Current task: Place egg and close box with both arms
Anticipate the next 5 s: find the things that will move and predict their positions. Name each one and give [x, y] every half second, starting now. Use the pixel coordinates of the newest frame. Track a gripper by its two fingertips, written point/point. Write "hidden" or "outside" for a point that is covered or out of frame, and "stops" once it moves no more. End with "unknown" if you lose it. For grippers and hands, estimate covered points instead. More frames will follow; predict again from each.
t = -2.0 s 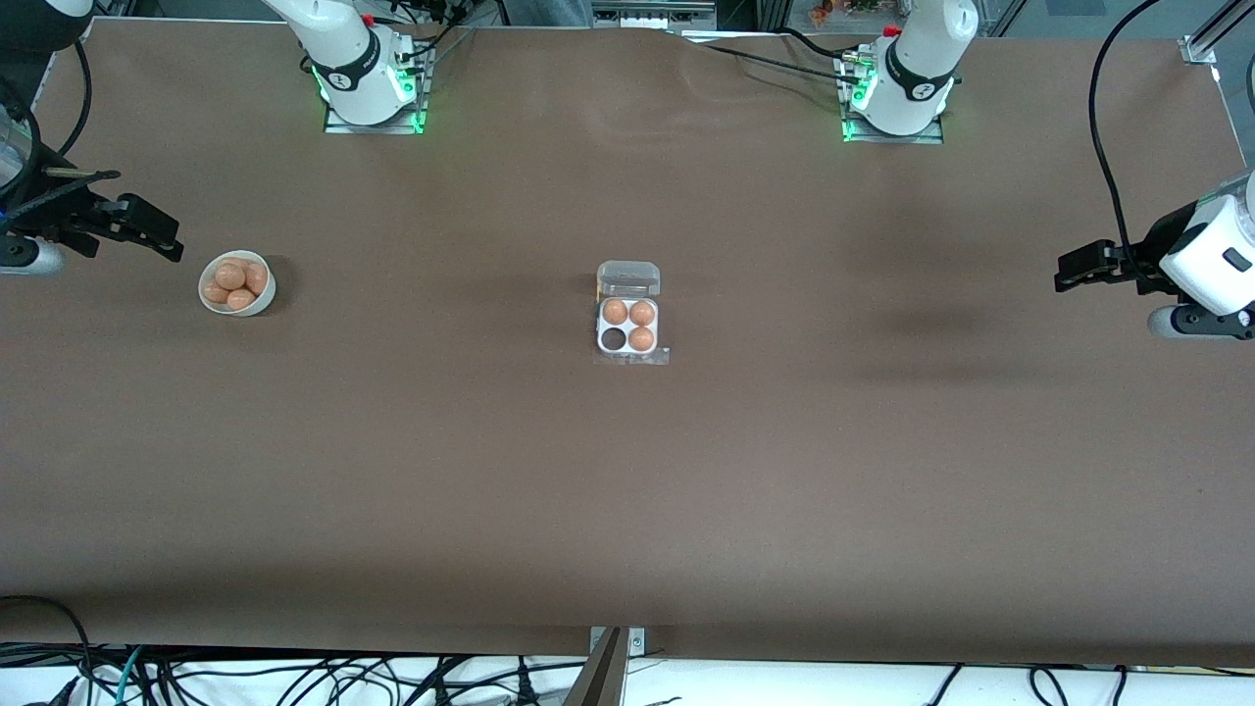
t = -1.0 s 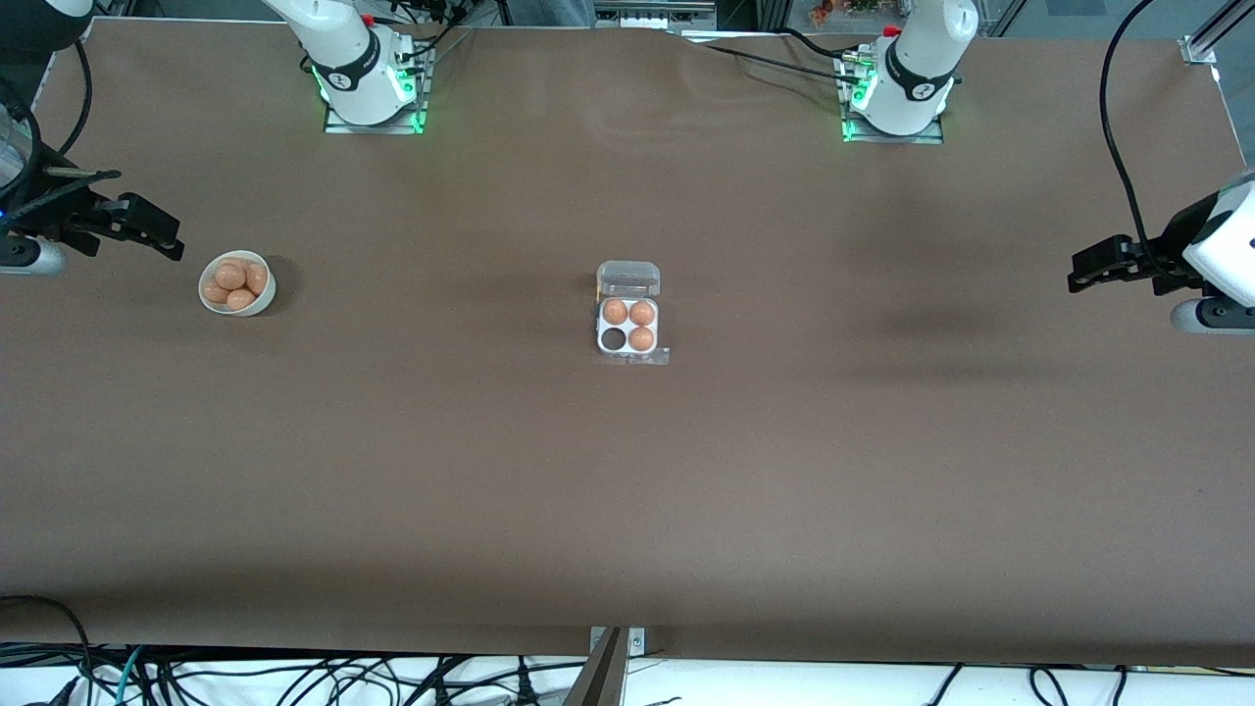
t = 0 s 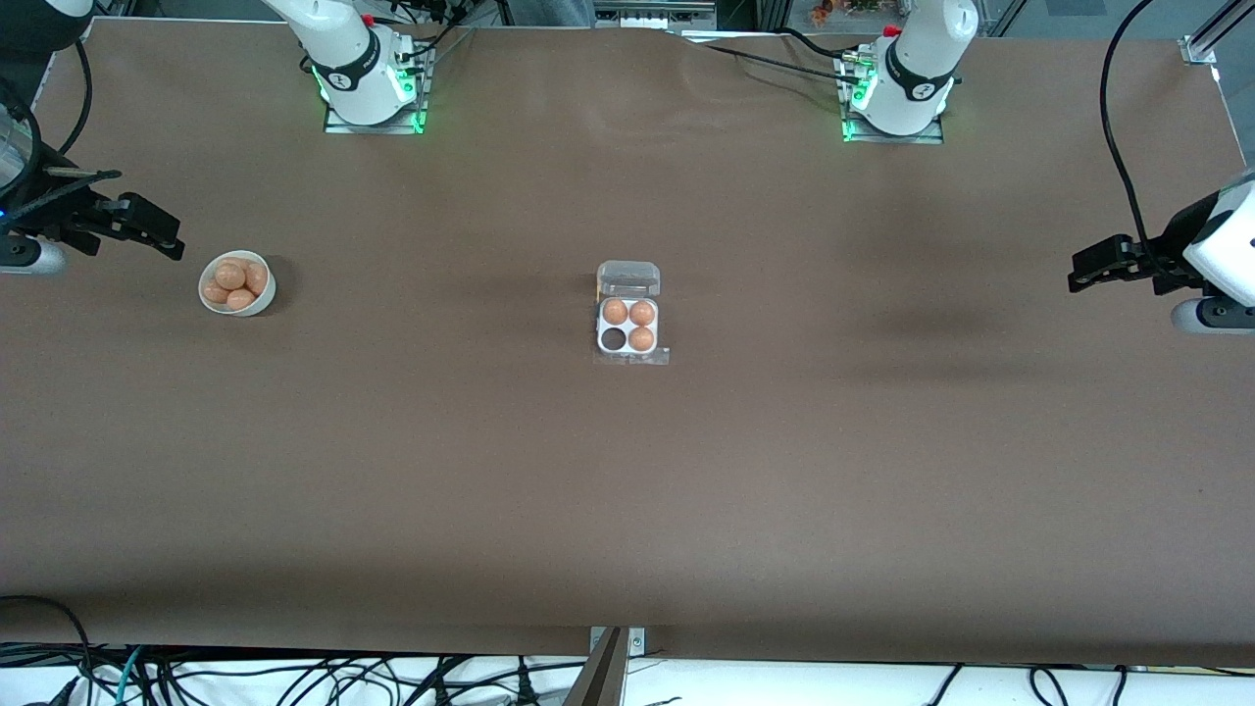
robot's right gripper: [100, 249]/[177, 253] [100, 248]/[177, 253] [102, 247]/[178, 252] [140, 254]/[212, 258] [185, 286]/[250, 288] [206, 286]/[265, 287] [190, 276]/[248, 275] [198, 277]/[252, 276] [204, 278]/[248, 277] stops

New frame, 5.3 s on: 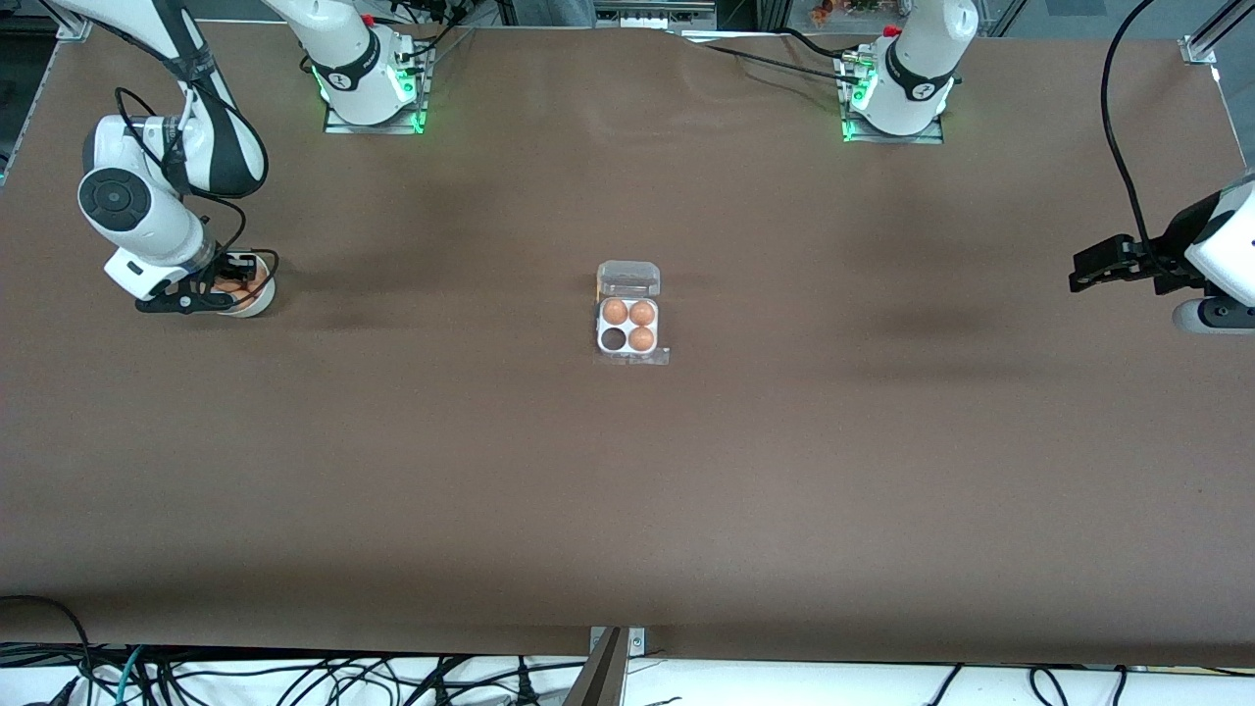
brown egg: [229, 277] [223, 282] hidden hidden hidden hidden hidden hidden [612, 339] stops
robot's right gripper: [212, 282]/[241, 281] [206, 285]/[235, 284] [223, 289]/[254, 288] [303, 314]/[334, 315] [438, 324]/[467, 329] [531, 338]/[558, 345] [583, 335]/[609, 342] [596, 327]/[621, 334] [603, 325]/[629, 332] [604, 324]/[635, 331] [595, 330]/[645, 343]

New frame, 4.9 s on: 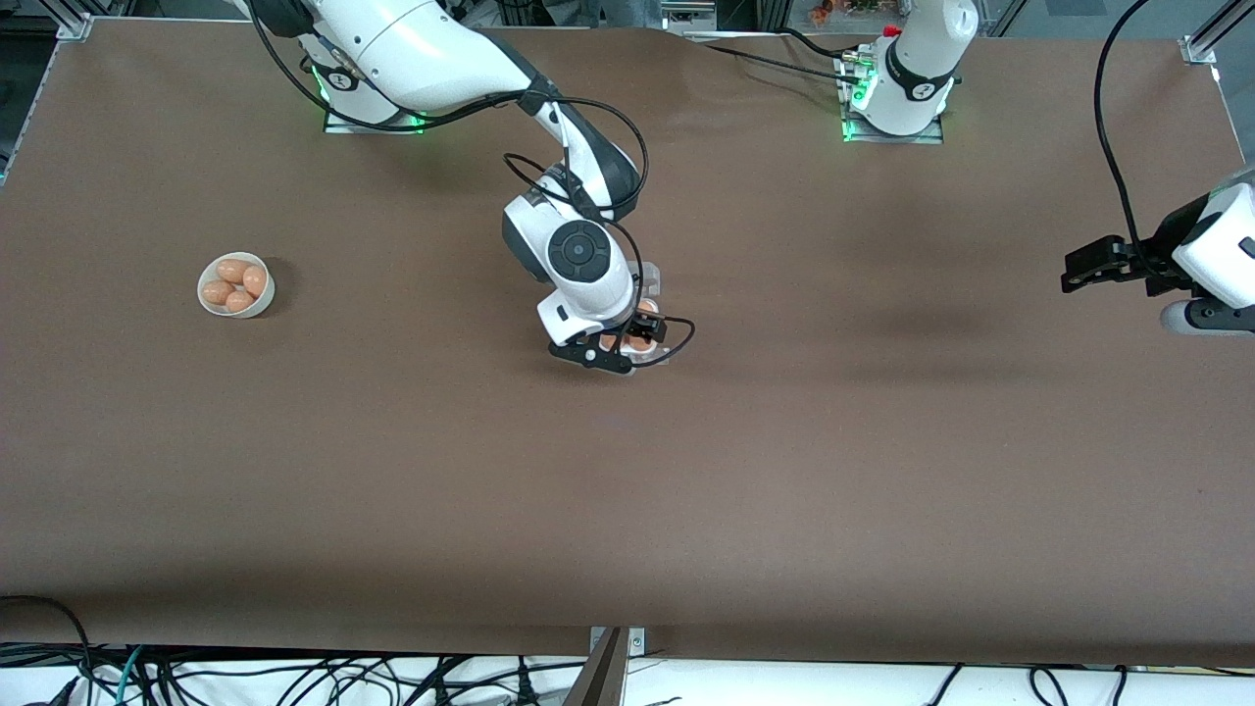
robot's left gripper: [1067, 284]/[1146, 287] [978, 286]/[1041, 285] [884, 258]/[891, 258] [757, 233]/[757, 233] [684, 213]/[685, 213] [655, 211]/[655, 211] [640, 227]/[641, 227] [637, 246]/[637, 246] [636, 276]/[636, 276] [670, 324]/[674, 324] [823, 374]/[872, 363]
robot's right gripper: [596, 326]/[645, 339] [561, 366]/[611, 382] [486, 380]/[538, 399] [394, 386]/[452, 397] [233, 337]/[299, 341] [116, 248]/[197, 257] [91, 231]/[169, 241] [96, 236]/[174, 244] [85, 236]/[163, 246] [87, 244]/[164, 253] [91, 248]/[168, 257]

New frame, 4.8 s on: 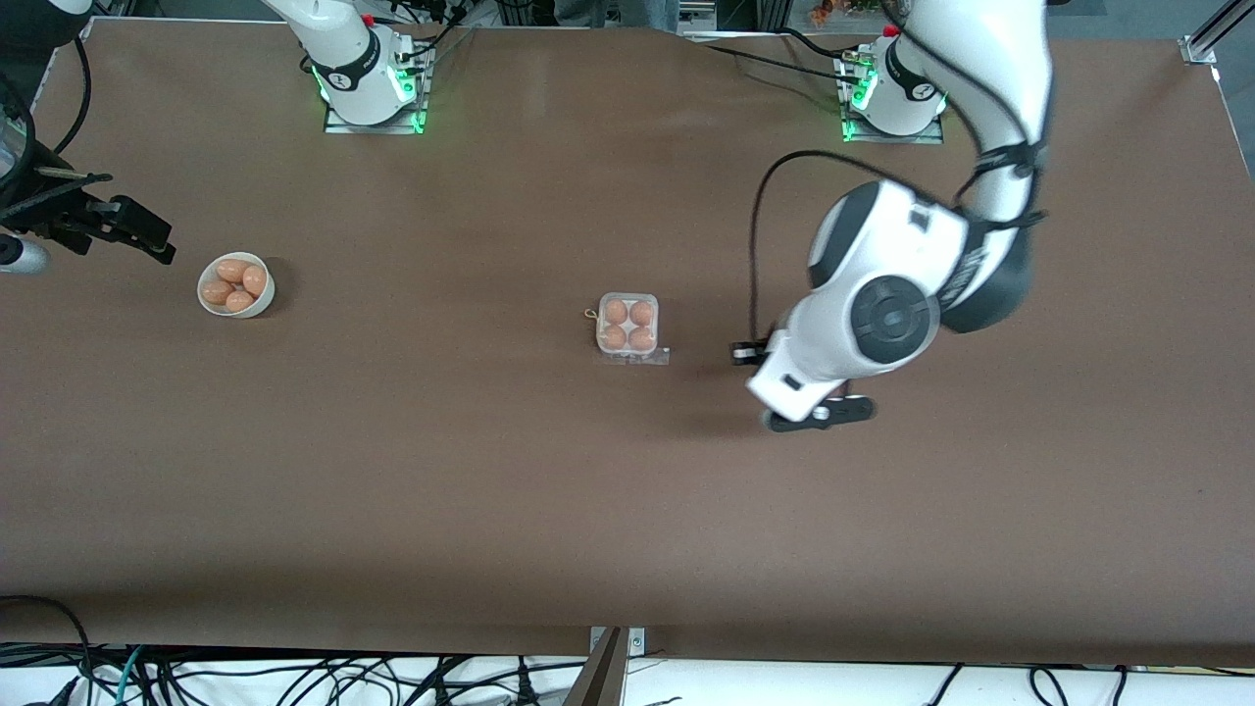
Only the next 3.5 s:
robot's left gripper: [749, 355]/[775, 351] [898, 385]/[970, 371] [1026, 381]/[1102, 370] [1095, 331]/[1175, 327] [1044, 304]/[1120, 305] [1041, 300]/[1116, 302] [1040, 294]/[1114, 296] [1036, 281]/[1109, 282]

